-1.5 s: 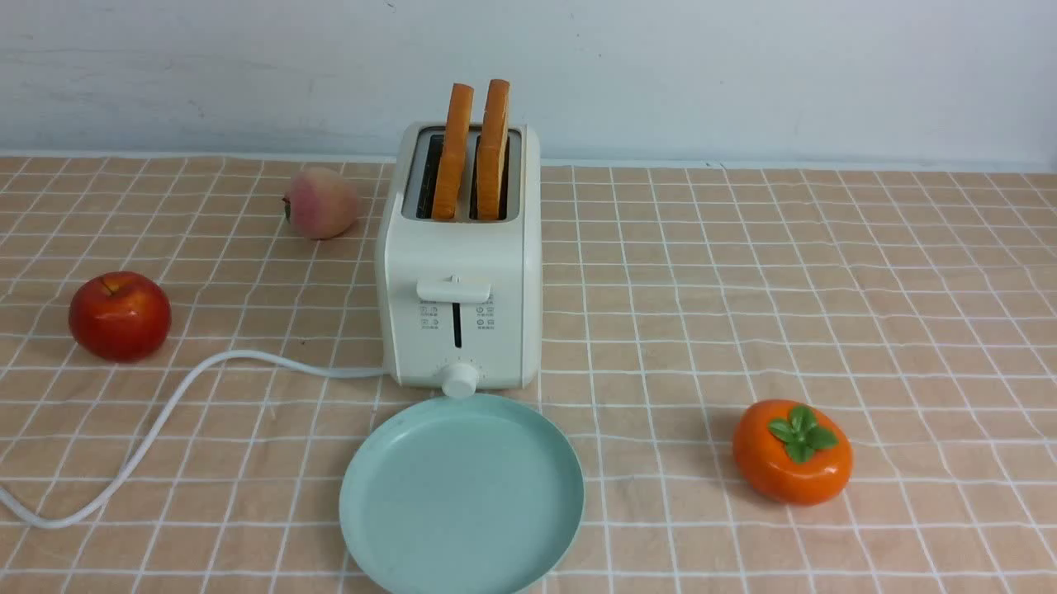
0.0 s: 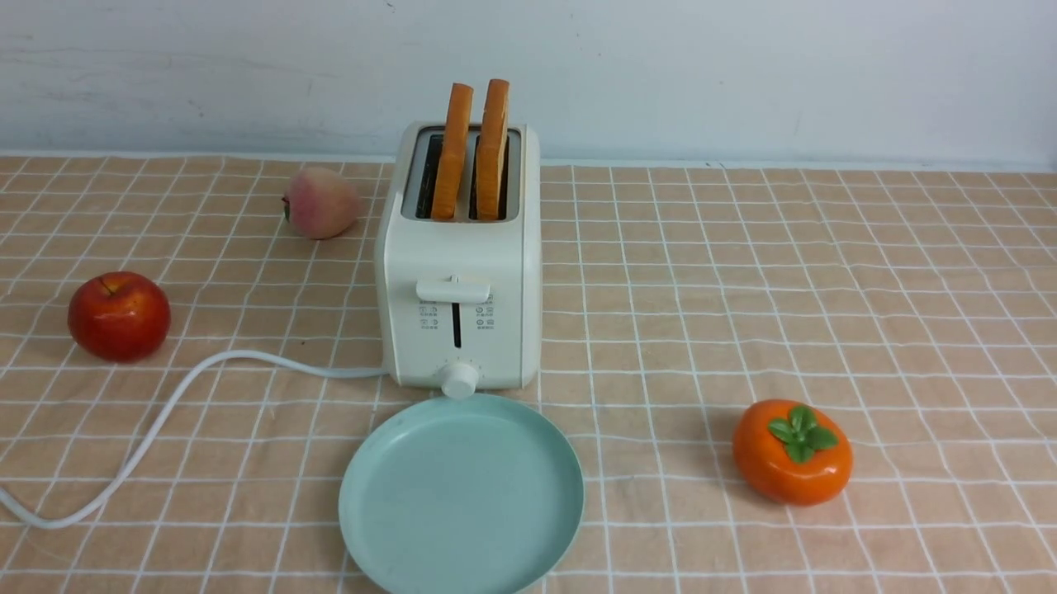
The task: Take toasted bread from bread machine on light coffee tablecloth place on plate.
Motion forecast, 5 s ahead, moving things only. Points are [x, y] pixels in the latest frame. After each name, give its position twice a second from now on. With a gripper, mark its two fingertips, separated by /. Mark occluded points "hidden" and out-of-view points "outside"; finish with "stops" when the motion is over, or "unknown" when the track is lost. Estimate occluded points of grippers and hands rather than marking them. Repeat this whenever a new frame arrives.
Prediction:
toasted bread slice: [451, 158] [451, 158] [451, 158] [451, 158] [451, 158] [438, 155] [373, 63] [443, 293] [482, 447] [467, 467] [462, 498]
robot's left gripper: outside outside [205, 398]/[205, 398] [394, 171]/[394, 171] [423, 155]/[484, 150] [434, 170]/[446, 171] [323, 4]/[340, 1] [407, 446]/[420, 442] [442, 456]/[455, 452] [407, 497]/[451, 493] [265, 486]/[283, 486]
robot's right gripper: outside outside outside [990, 543]/[990, 543] [988, 534]/[990, 534] [988, 529]/[990, 529] [987, 519]/[992, 519] [984, 513]/[991, 513] [984, 504]/[992, 504] [973, 497]/[982, 498] [958, 450]/[967, 452]

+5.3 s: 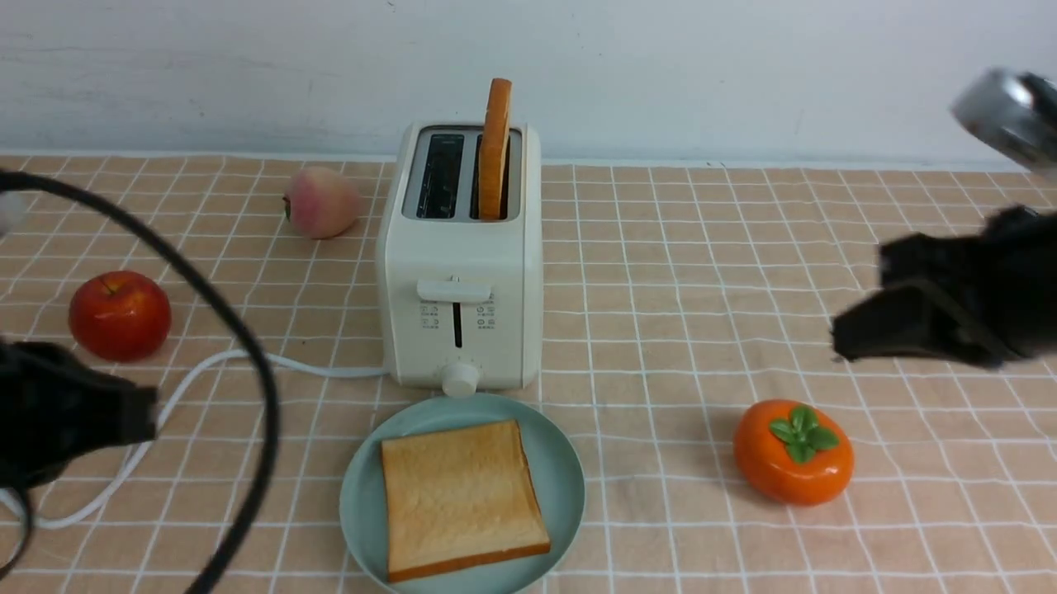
toasted bread slice: [492, 155] [492, 155] [541, 80] [565, 82] [471, 429] [413, 485] [477, 498] stops
robot's left gripper: [123, 401]/[123, 401] outside outside outside outside outside outside outside [1, 455]/[1, 455] [7, 436]/[7, 436] [7, 437]/[7, 437]
robot's right gripper: [833, 339]/[842, 342] [527, 159]/[579, 165] [485, 163]/[505, 164] outside [512, 373]/[523, 372] [458, 460]/[468, 461] [553, 429]/[594, 424] [799, 151]/[802, 151] outside outside outside

